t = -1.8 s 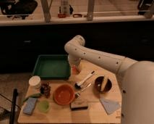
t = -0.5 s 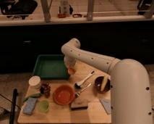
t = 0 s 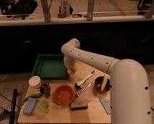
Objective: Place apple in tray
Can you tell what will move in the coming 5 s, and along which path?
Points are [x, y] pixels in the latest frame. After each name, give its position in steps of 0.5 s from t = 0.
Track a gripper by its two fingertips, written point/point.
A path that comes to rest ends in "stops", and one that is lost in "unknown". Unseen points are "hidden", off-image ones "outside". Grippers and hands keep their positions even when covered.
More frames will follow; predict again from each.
red apple: [71, 71] [70, 71] [69, 69] [68, 67] [66, 65] [64, 64] [62, 63] [61, 63] [60, 63] [57, 64] [58, 64]
robot's right gripper: [67, 68]/[66, 68] [67, 68]/[66, 68] [66, 66]/[65, 65] [65, 64]/[64, 64] [62, 63]/[61, 63] [60, 62]/[59, 62] [58, 62]/[57, 62] [57, 62]/[56, 62] [58, 63]/[52, 63] [61, 62]/[47, 63] [61, 63]/[47, 63]

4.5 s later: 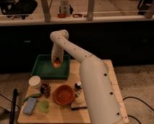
red apple: [57, 64] [58, 64] [59, 64] [61, 64] [62, 64] stops

